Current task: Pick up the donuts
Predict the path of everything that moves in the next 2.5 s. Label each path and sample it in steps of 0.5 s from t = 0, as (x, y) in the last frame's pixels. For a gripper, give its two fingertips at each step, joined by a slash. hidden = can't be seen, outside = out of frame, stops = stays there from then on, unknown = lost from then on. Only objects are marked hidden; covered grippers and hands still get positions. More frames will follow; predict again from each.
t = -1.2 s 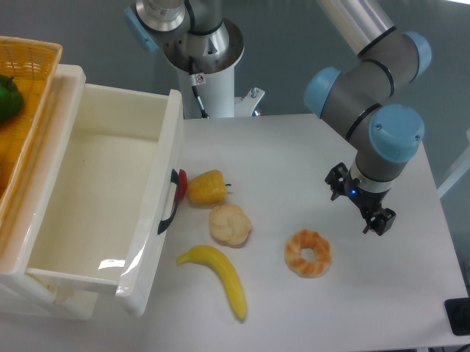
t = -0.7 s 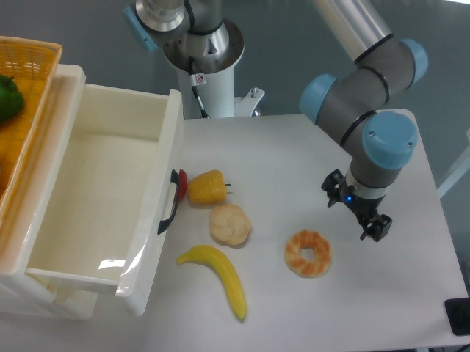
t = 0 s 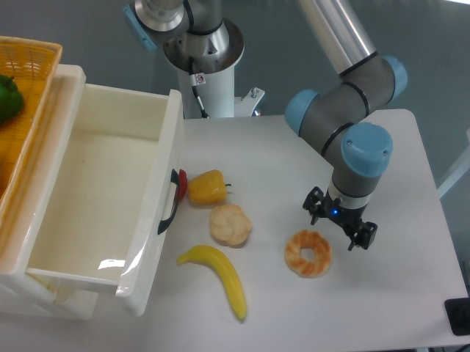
gripper: (352, 244)/(317, 221) (345, 258)/(307, 240) (348, 268)/(311, 250) (340, 268)/(313, 254) (327, 265)/(318, 260) (330, 264)/(330, 264)

